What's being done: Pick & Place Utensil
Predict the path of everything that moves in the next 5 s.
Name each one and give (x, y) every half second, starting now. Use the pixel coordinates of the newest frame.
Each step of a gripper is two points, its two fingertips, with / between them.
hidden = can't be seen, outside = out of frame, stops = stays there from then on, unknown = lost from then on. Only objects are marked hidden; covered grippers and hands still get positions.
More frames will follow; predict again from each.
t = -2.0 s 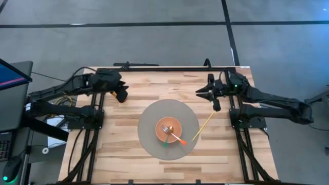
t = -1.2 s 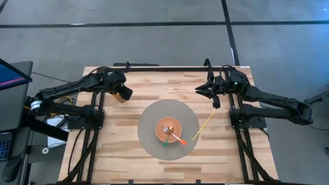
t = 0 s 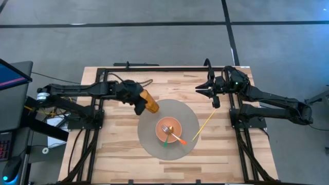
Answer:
amber drinking glass: (149, 101) (157, 99) (157, 103) (158, 104) stops
yellow straw: (204, 126) (204, 126) (204, 126) (204, 126) (204, 126) (204, 126) (205, 125) (207, 130) (207, 130) (203, 119) (189, 98)
robot's left gripper: (147, 101)/(147, 102) (156, 104)/(156, 104) (157, 105)/(157, 105) (160, 105)/(160, 108) (161, 106)/(162, 110) (159, 99)/(159, 104) stops
robot's right gripper: (196, 91)/(196, 89) (196, 90)/(196, 88) (191, 92)/(191, 89) (189, 97)/(189, 90) (193, 115)/(191, 109) (204, 137)/(201, 132) (200, 135)/(199, 131) (201, 134)/(200, 133) (198, 133)/(198, 132) (193, 117)/(193, 117) (191, 88)/(191, 87)

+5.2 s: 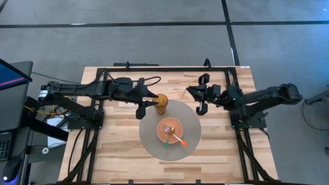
yellow straw: (185, 92) (166, 93) (160, 96) (159, 103) (157, 106) stops
robot's left gripper: (158, 97)/(159, 103) (151, 92)/(151, 98) (150, 93)/(150, 99) (150, 94)/(150, 99) (146, 92)/(146, 98) (129, 84)/(130, 89) (123, 85)/(125, 89) (121, 88)/(122, 92) (125, 92)/(126, 96) (127, 94)/(129, 98) (128, 95)/(130, 99)
robot's right gripper: (187, 88)/(187, 88) (168, 87)/(168, 87) (157, 91)/(158, 88) (158, 94)/(159, 87) (169, 94)/(171, 83) (205, 97)/(206, 89) (209, 103)/(209, 97) (212, 113)/(210, 107) (209, 115)/(207, 109) stops

